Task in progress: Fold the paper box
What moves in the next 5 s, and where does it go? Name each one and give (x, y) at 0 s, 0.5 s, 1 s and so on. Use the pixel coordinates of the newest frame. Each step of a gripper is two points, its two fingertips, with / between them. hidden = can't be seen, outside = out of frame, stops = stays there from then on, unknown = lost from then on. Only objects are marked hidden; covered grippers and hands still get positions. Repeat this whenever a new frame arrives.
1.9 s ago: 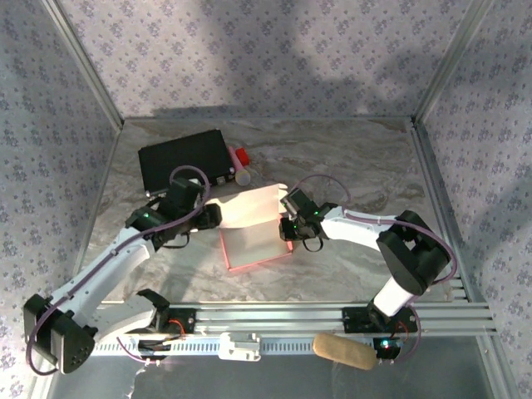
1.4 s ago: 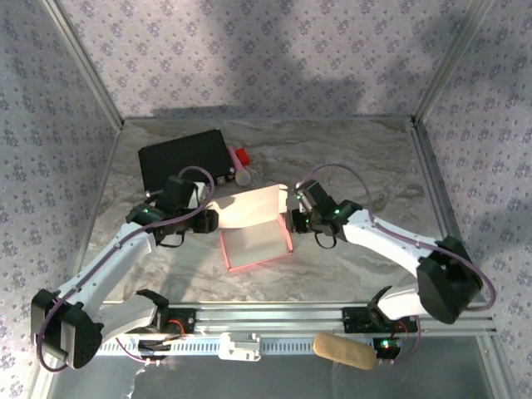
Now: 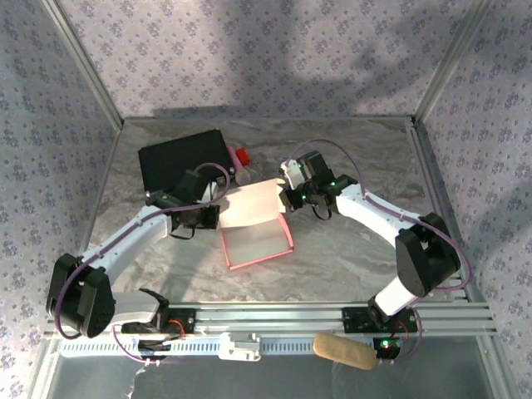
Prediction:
pink paper box: (253, 223) (251, 218) (247, 208) (250, 214) (251, 222) (249, 229) (252, 229) (254, 229) (258, 231) stops
robot's left gripper: (214, 220)/(214, 220) (213, 215)/(213, 215) (215, 195)/(215, 195) (216, 204)/(217, 204) (217, 214)/(217, 214) (219, 222)/(219, 222) (222, 221)/(222, 221) (224, 221)/(224, 221) (227, 220)/(227, 220) stops
robot's right gripper: (282, 197)/(284, 196) (279, 197)/(279, 197) (279, 190)/(279, 189) (277, 195)/(277, 195) (278, 204)/(278, 204) (280, 216)/(280, 216) (281, 217)/(281, 217) (284, 219)/(284, 219) (283, 221)/(292, 219) (321, 198)/(332, 202) (303, 200)/(310, 209)

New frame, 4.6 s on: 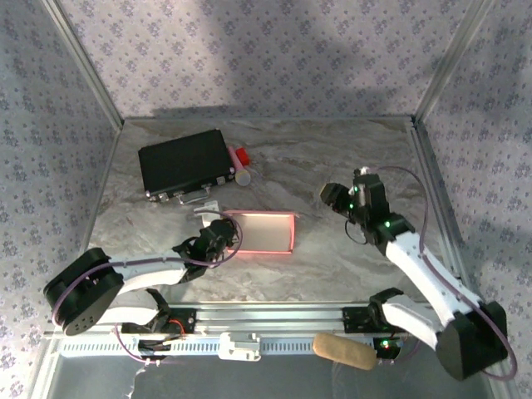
robot's left gripper: (230, 219)/(230, 219) (231, 219)/(231, 219) (232, 218)/(233, 218) (233, 217)/(233, 217) (236, 217)/(236, 217) (240, 231)/(240, 231) (229, 237)/(248, 232) (224, 251)/(244, 247) (207, 223)/(221, 217) (229, 222)/(238, 220) (234, 225)/(237, 224)
robot's right gripper: (324, 191)/(335, 197) (301, 200)/(308, 209) (292, 204)/(298, 212) (290, 204)/(294, 210) (291, 209)/(293, 212) (289, 214)/(292, 218) (291, 217)/(294, 219) (290, 218)/(293, 220) stops

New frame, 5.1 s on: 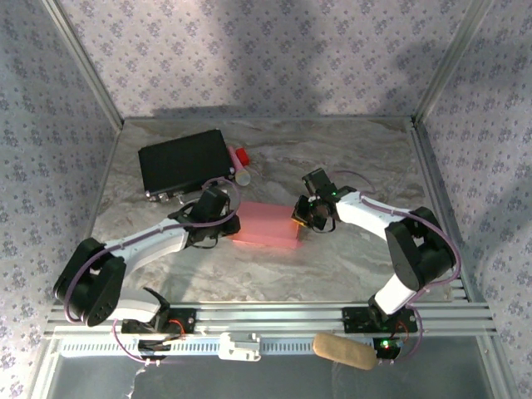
robot's left gripper: (235, 225)/(237, 225) (238, 224)/(240, 224) (238, 227)/(244, 225) (238, 233)/(247, 230) (232, 234)/(244, 230) (238, 234)/(242, 233) (233, 239)/(241, 237) (223, 234)/(241, 232) (221, 237)/(237, 234) (228, 235)/(239, 232) (227, 235)/(237, 233)
robot's right gripper: (295, 219)/(297, 221) (297, 219)/(300, 220) (297, 217)/(300, 219) (296, 212)/(299, 214) (293, 213)/(296, 215) (293, 213)/(296, 215) (293, 217)/(296, 218) (293, 215)/(303, 219) (292, 229)/(303, 233) stops

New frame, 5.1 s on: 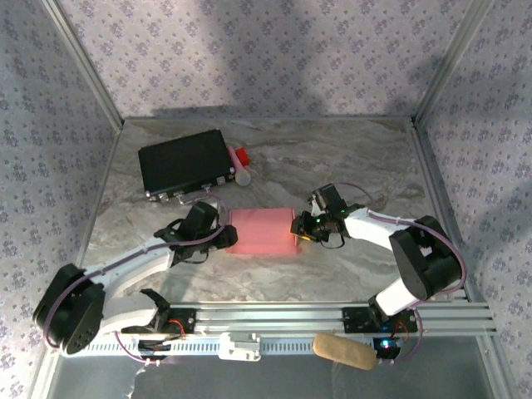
robot's left gripper: (223, 238)/(234, 235) (228, 239)/(237, 237) (234, 240)/(239, 239) (234, 239)/(236, 238) (234, 241)/(238, 240) (235, 241)/(239, 240) (236, 241)/(239, 240) (240, 239)/(242, 238) (228, 243)/(240, 241) (227, 235)/(241, 233) (235, 236)/(241, 235)

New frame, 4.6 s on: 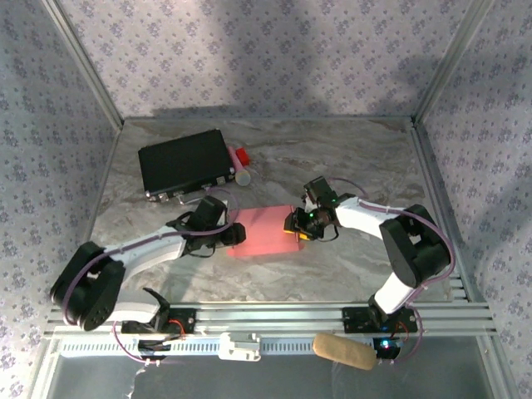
pink paper box: (263, 230) (263, 229) (262, 228) (265, 225) (273, 219) (282, 218) (287, 221) (287, 227) (279, 238) (266, 240) (259, 239)
robot's left gripper: (230, 237)/(243, 234) (235, 236)/(240, 235) (231, 236)/(234, 235) (232, 234)/(234, 233) (208, 220)/(224, 220) (240, 233)/(255, 253) (259, 223)/(268, 239) (263, 230)/(267, 238) (256, 243)/(260, 252) (243, 241)/(247, 249) (237, 239)/(240, 247)
robot's right gripper: (286, 230)/(296, 235) (292, 229)/(304, 234) (288, 230)/(298, 237) (280, 228)/(288, 234) (287, 218)/(291, 224) (301, 216)/(305, 225) (304, 219)/(308, 228) (308, 213)/(313, 227) (330, 203)/(340, 204) (306, 216)/(315, 213) (293, 219)/(300, 214)

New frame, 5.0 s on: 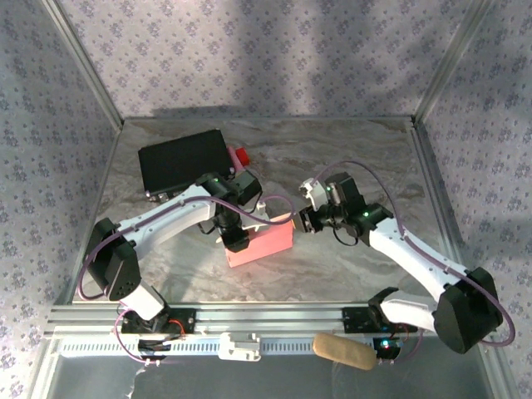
robot's left gripper: (237, 239)/(240, 247) (236, 239)/(239, 247) (236, 239)/(239, 247) (235, 238)/(238, 246) (235, 239)/(238, 245) (235, 238)/(238, 244) (235, 230)/(240, 240) (234, 216)/(243, 228) (210, 229)/(219, 234) (214, 230)/(220, 233) (217, 231)/(220, 232)
robot's right gripper: (293, 219)/(300, 214) (291, 216)/(294, 213) (290, 214)/(291, 213) (289, 213)/(289, 213) (288, 214)/(288, 214) (288, 214)/(288, 214) (290, 218)/(290, 218) stops

